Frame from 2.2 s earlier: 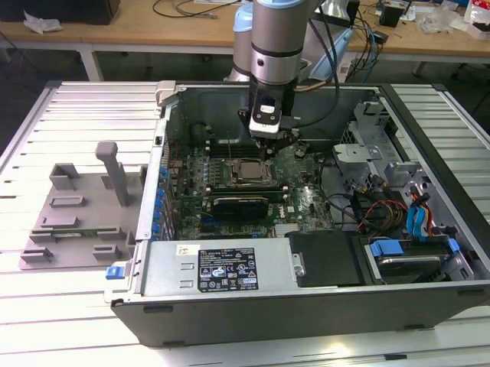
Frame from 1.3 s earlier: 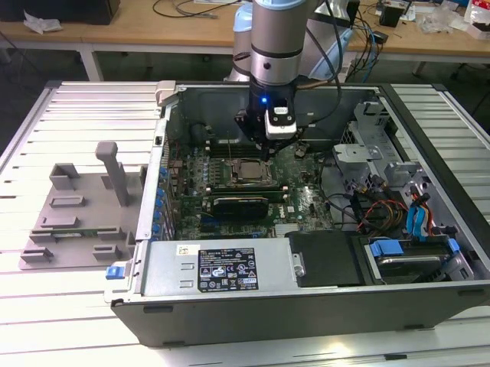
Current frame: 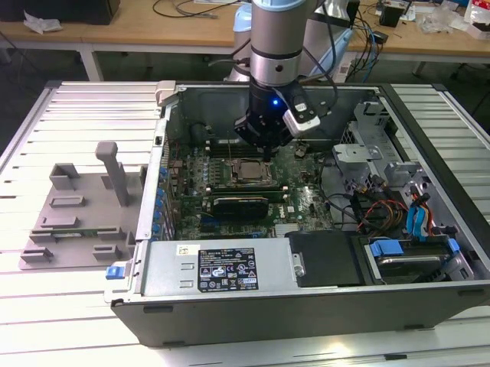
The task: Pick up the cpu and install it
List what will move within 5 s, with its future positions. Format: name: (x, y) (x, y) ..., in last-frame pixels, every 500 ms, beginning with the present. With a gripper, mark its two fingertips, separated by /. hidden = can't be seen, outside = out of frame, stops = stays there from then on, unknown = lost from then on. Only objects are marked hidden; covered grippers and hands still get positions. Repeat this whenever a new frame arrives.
gripper: (266, 160)/(266, 160) (266, 161)/(266, 161) (265, 163)/(265, 163) (257, 166)/(257, 166) (251, 167)/(250, 167) (247, 169)/(247, 169) (243, 170)/(242, 170) (242, 170)/(241, 170) (240, 171)/(240, 171) stops

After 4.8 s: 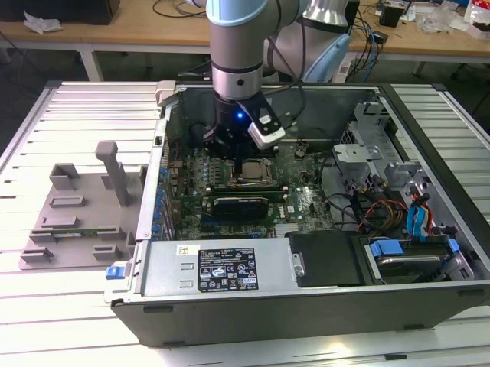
gripper: (238, 172)/(238, 172) (237, 171)/(237, 171) (237, 172)/(237, 172) (237, 173)/(237, 173) (237, 174)/(236, 174) (237, 174)/(236, 174) (237, 171)/(237, 172) (237, 163)/(237, 163) (238, 161)/(238, 161) (244, 161)/(244, 161) (252, 161)/(251, 161)

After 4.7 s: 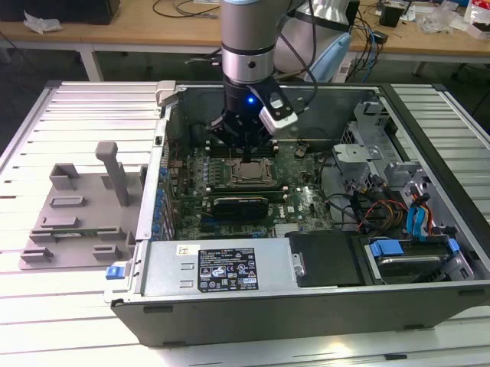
gripper: (247, 161)/(247, 161) (256, 161)/(256, 161) (257, 154)/(257, 154) (256, 155)/(256, 155) (256, 155)/(255, 155) (256, 155)/(255, 155) (255, 155)/(255, 155) (251, 155)/(251, 155) (247, 155)/(247, 155) (243, 155)/(243, 155) (238, 156)/(238, 156)

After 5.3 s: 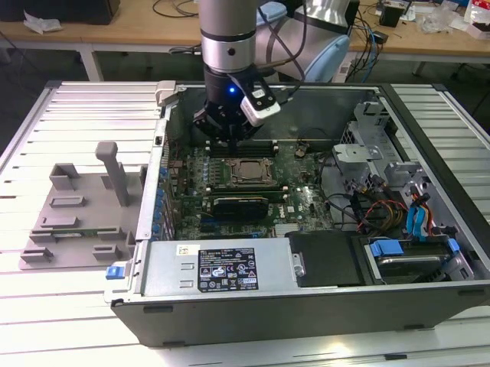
rear CPU socket retention lever: (230, 150) (230, 150) (230, 150) (230, 150) (230, 150) (235, 151) (241, 151) (247, 152) stops
gripper: (233, 156)/(232, 156) (224, 156)/(223, 156) (224, 154)/(223, 154) (223, 147)/(223, 147) (222, 141)/(221, 141) (221, 138)/(221, 138) (233, 139)/(232, 139) (238, 142)/(238, 142) (241, 145)/(240, 145) (244, 147)/(244, 147) (246, 148)/(246, 148)

